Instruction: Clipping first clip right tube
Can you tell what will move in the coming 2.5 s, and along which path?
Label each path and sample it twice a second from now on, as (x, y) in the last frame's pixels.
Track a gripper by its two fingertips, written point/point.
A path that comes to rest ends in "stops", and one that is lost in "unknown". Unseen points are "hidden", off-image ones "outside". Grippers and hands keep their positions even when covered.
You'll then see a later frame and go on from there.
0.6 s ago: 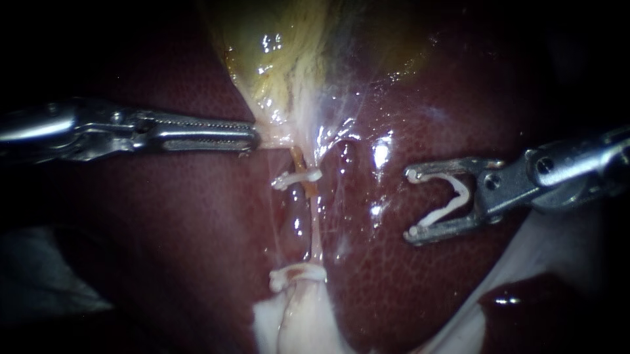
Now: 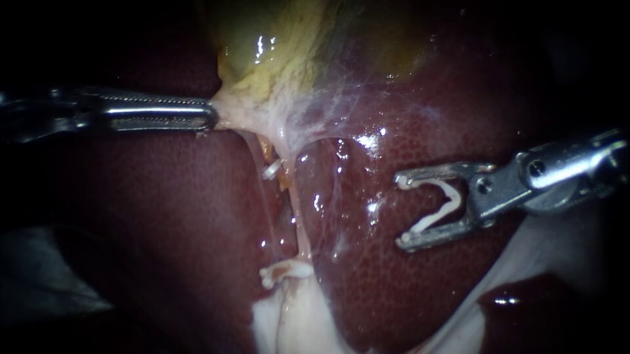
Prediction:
white surgical clip: (431, 207) (366, 223) (328, 228) (302, 258) (296, 274) (294, 270)
closed white clip: (273, 169) (273, 171) (274, 172) (274, 174) (267, 181) (270, 182)
pair of closed white clips: (286, 272) (286, 273) (286, 274) (285, 276) (281, 285) (285, 284)
right gripper: (397, 179)/(398, 244) (335, 198)/(332, 258) (302, 209)/(296, 261) (272, 242)/(272, 287) (261, 263)/(268, 307) (260, 270)/(264, 291)

